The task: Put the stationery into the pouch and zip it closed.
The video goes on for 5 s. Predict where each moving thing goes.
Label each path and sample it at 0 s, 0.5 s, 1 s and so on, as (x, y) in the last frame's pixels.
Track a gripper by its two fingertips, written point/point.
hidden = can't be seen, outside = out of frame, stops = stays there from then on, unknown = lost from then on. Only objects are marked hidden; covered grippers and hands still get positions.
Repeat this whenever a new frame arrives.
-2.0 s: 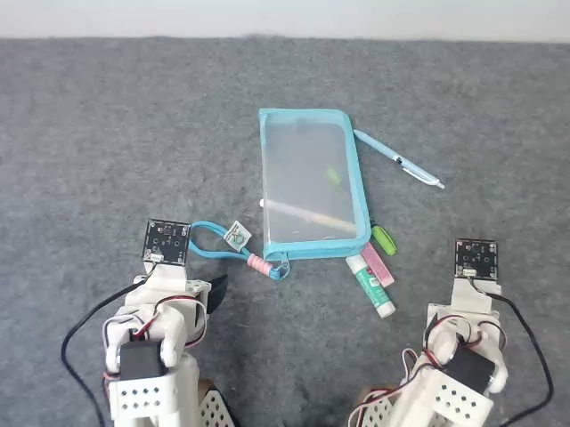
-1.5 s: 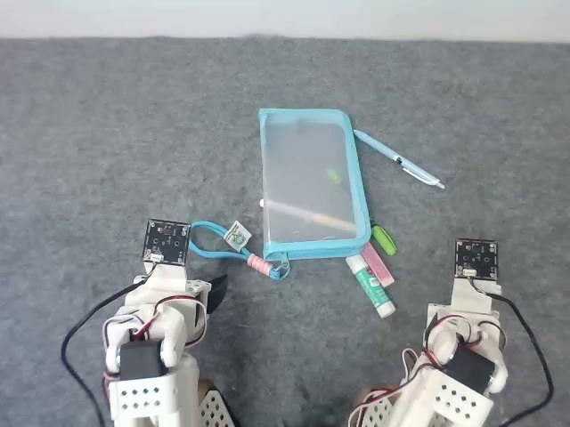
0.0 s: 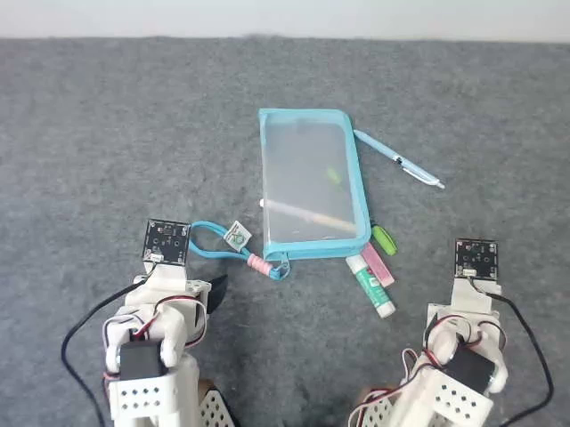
right gripper: (463, 292)/(472, 293) (463, 292)/(472, 293) (463, 292)/(472, 293) (463, 292)/(472, 293) (463, 292)/(472, 293) (463, 292)/(472, 293) (463, 292)/(472, 293) (463, 292)/(472, 293) (463, 292)/(472, 293) (457, 290)/(466, 291) (425, 283)/(435, 281)

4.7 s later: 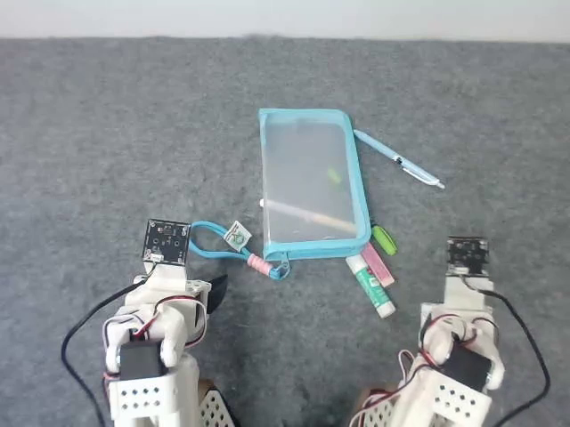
translucent blue-edged zipper pouch: (312, 184) (312, 184) (312, 184) (312, 184) (323, 164) (338, 140) (341, 136) stops
light blue pen: (399, 159) (399, 159) (399, 159) (399, 159) (403, 154) (407, 148) (409, 145) stops
right gripper: (455, 289)/(464, 290) (405, 278)/(415, 276) (403, 267)/(416, 263) (326, 247)/(346, 235) (312, 226)/(334, 215) (319, 206)/(342, 197) (307, 207)/(332, 203) (297, 208)/(324, 208) (292, 207)/(317, 211) (293, 208)/(317, 214) (319, 217)/(341, 216)

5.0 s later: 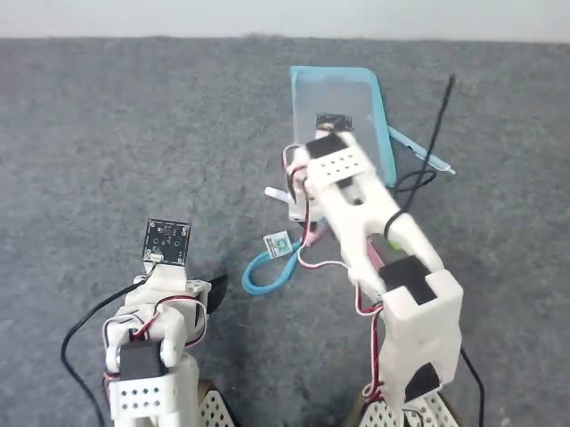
translucent blue-edged zipper pouch: (343, 133) (343, 133) (343, 133) (340, 136) (335, 144) (331, 150) (331, 150) (331, 150) (330, 153) (328, 156) (325, 163)
light blue pen: (411, 144) (411, 144) (411, 144) (409, 146) (406, 150) (403, 153) (403, 153) (403, 153) (403, 155) (402, 157) (398, 160)
left gripper: (169, 269)/(226, 275) (169, 269)/(226, 275) (169, 269)/(226, 275) (169, 269)/(226, 275) (169, 269)/(226, 275) (169, 269)/(226, 275) (169, 269)/(226, 275) (169, 269)/(226, 275) (165, 251)/(224, 262) (160, 233)/(221, 249) (172, 213)/(250, 230)
right gripper: (319, 217)/(341, 216) (313, 227)/(337, 222) (305, 221)/(329, 218) (310, 226)/(331, 223) (327, 238)/(341, 233) (328, 237)/(339, 232) (326, 230)/(337, 226) (325, 232)/(334, 228) (329, 227)/(337, 222) (332, 222)/(340, 217) (325, 220)/(333, 214)

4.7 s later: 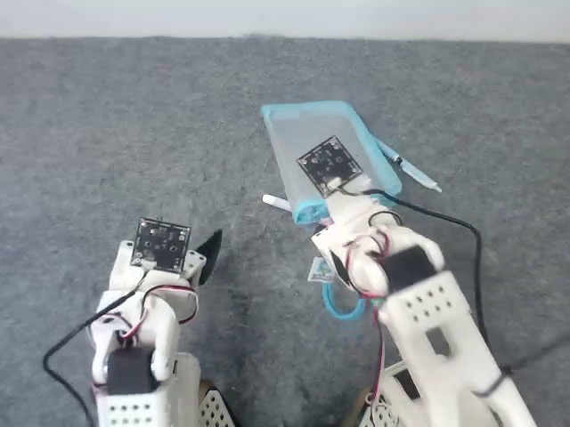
translucent blue-edged zipper pouch: (328, 158) (323, 166) (319, 173) (319, 173) (318, 174) (317, 174) (315, 175) (313, 175) (315, 175) (315, 172) (319, 175)
left gripper: (150, 221)/(221, 230) (187, 208)/(269, 230) (201, 199)/(287, 224) (209, 204)/(291, 230) (209, 205)/(287, 232) (208, 206)/(284, 234) (200, 204)/(277, 231) (187, 203)/(266, 224) (198, 205)/(278, 226) (205, 208)/(278, 230) (212, 210)/(281, 237)
right gripper: (331, 217)/(339, 211) (321, 222)/(329, 215) (311, 229)/(319, 222) (312, 230)/(320, 223) (303, 241)/(311, 233) (299, 250)/(306, 243) (299, 258)/(306, 250) (307, 258)/(315, 250) (312, 254)/(322, 243) (303, 270)/(321, 251) (297, 274)/(317, 252)

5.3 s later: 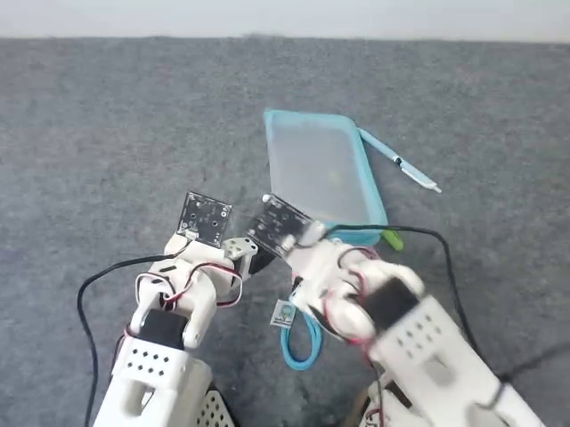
translucent blue-edged zipper pouch: (323, 179) (320, 182) (320, 182) (320, 183) (321, 183) (326, 180) (332, 177) (328, 178) (324, 177) (321, 176) (313, 173)
left gripper: (216, 212)/(283, 242) (169, 202)/(253, 216) (100, 197)/(171, 176) (99, 197)/(171, 176) (110, 199)/(181, 182) (163, 205)/(232, 214) (216, 212)/(283, 245) (224, 211)/(292, 249) (225, 207)/(291, 243) (226, 203)/(291, 237) (209, 198)/(280, 227)
right gripper: (293, 272)/(313, 251) (289, 265)/(309, 249) (289, 266)/(310, 252) (283, 269)/(301, 256) (288, 267)/(299, 258) (306, 253)/(315, 245) (323, 239)/(332, 232) (316, 239)/(324, 232) (308, 248)/(318, 238) (300, 257)/(314, 243) (290, 257)/(306, 242)

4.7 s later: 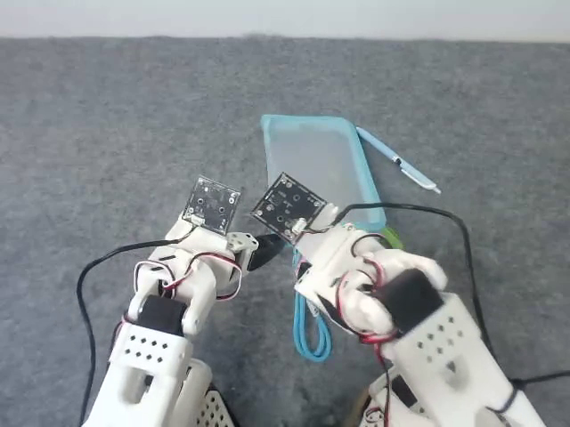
translucent blue-edged zipper pouch: (320, 175) (309, 172) (299, 177) (295, 181) (295, 176) (295, 169) (305, 168) (317, 169) (327, 168) (322, 176) (316, 181)
left gripper: (227, 201)/(290, 235) (197, 195)/(274, 222) (171, 191)/(255, 215) (128, 190)/(204, 185) (109, 190)/(185, 178) (100, 186)/(181, 176) (113, 185)/(193, 181) (131, 185)/(209, 187) (169, 187)/(246, 208) (196, 202)/(276, 230) (207, 212)/(289, 239)
right gripper: (297, 261)/(313, 246) (285, 254)/(302, 239) (280, 252)/(299, 237) (269, 258)/(288, 242) (260, 261)/(276, 247) (256, 256)/(266, 247) (275, 247)/(283, 239) (299, 236)/(308, 229) (326, 231)/(334, 224) (315, 240)/(323, 233) (302, 247)/(310, 240)

